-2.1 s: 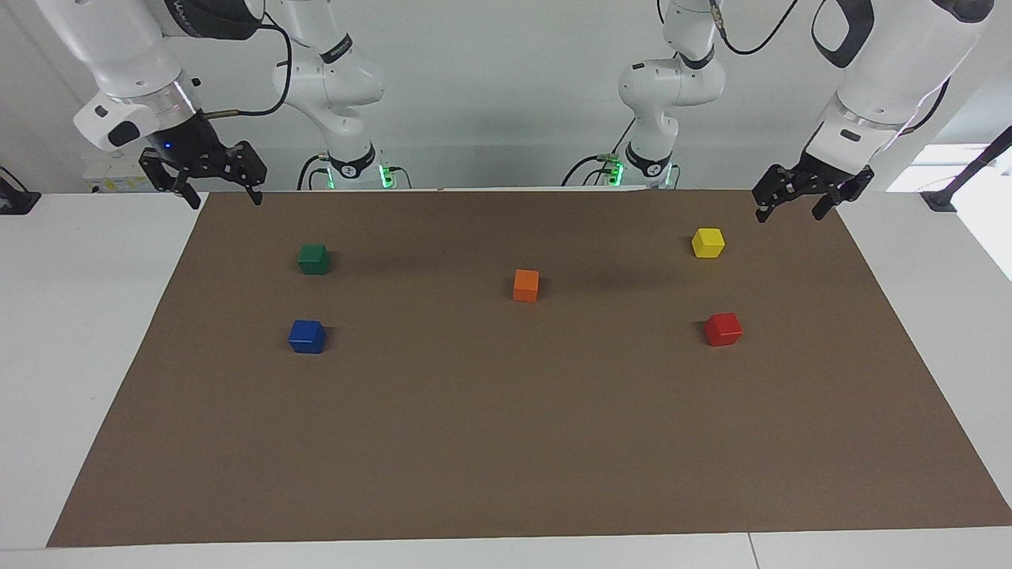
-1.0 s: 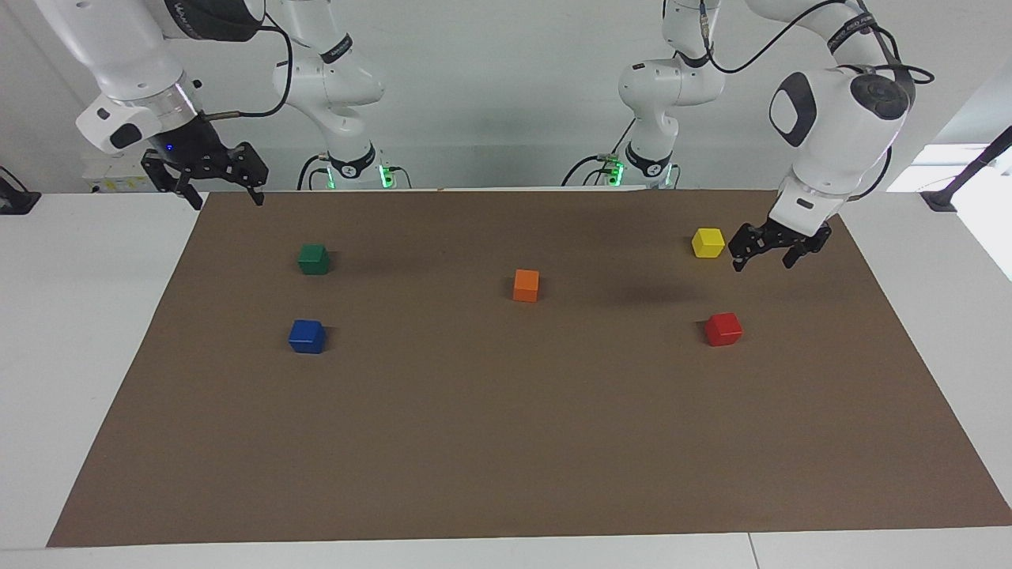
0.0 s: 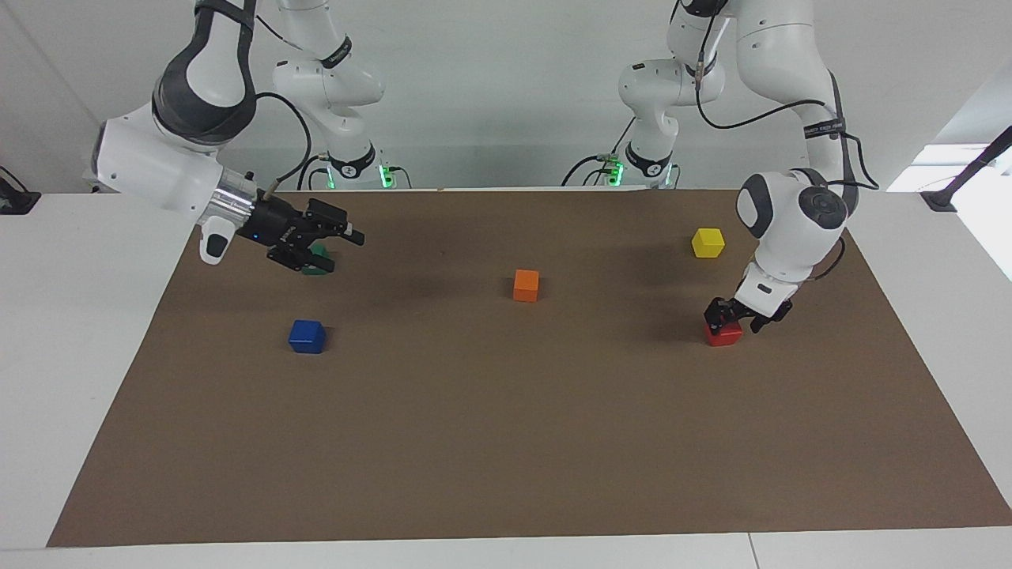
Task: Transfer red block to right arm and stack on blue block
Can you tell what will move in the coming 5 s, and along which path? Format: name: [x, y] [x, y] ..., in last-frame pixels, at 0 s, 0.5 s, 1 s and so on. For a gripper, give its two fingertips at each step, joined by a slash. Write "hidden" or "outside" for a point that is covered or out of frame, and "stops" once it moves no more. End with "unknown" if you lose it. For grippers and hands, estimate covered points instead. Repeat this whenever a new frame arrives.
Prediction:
red block: [723, 329] [725, 327] [671, 270] [606, 221] [552, 202] [517, 204] [510, 202] [509, 202] stops
robot's left gripper: [714, 334]/[752, 331] [715, 335]/[737, 333] [667, 283]/[685, 270] [608, 235]/[614, 215] [552, 217]/[555, 194] [522, 221]/[522, 199] [512, 220]/[510, 198] [514, 220]/[512, 198] [516, 218]/[513, 196] [517, 217]/[514, 193] [528, 201]/[524, 163]
robot's right gripper: [336, 267]/[363, 242] [382, 269]/[394, 236] [436, 257]/[430, 224] [474, 234]/[452, 205] [496, 221]/[463, 200] [512, 213]/[477, 195] [521, 209]/[485, 190] [524, 207]/[491, 189] [530, 198]/[509, 186] stops

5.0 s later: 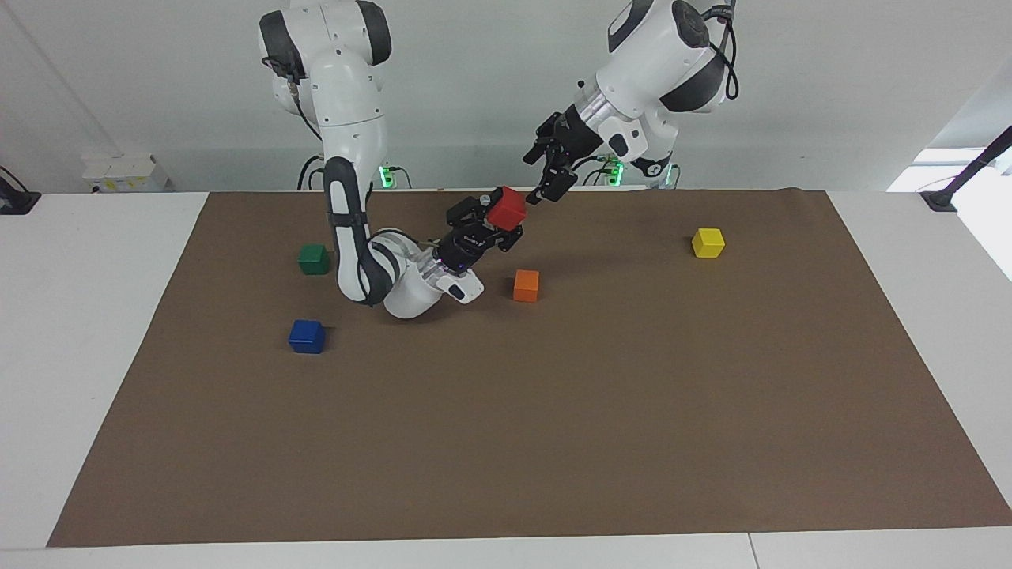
red block: [504, 209] [514, 223] [514, 231] [498, 227] [468, 226] [401, 249] [335, 271] [299, 288] [294, 313] stops
robot's left gripper: [532, 201]/[528, 163] [641, 242]/[634, 208] [740, 256]/[753, 231] [780, 237]/[821, 222] [783, 248]/[829, 237] [776, 233]/[824, 224] [765, 224]/[813, 217] stops
robot's right gripper: [526, 204]/[504, 192] [536, 223]/[519, 203] [535, 242]/[529, 216] [517, 231]/[519, 204] [479, 235]/[490, 210] [418, 259]/[439, 242] [327, 274]/[357, 270] [290, 290]/[318, 291] [285, 316]/[312, 318] stops

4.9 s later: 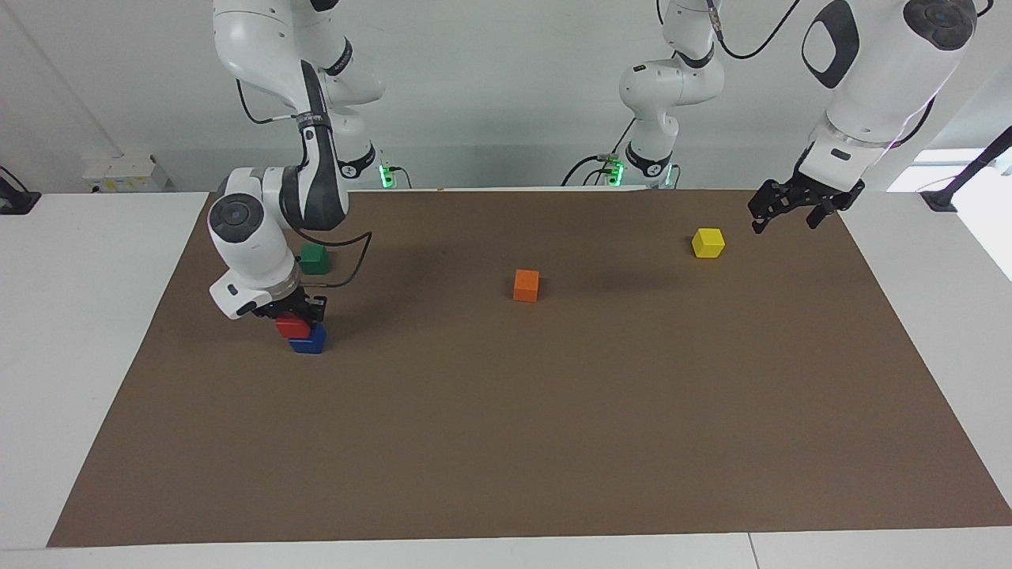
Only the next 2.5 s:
robot's right gripper: [284, 323]/[311, 325] [284, 323]/[312, 325] [271, 321]/[317, 325] [239, 313]/[293, 311] [217, 225]/[276, 223] [201, 202]/[258, 202]

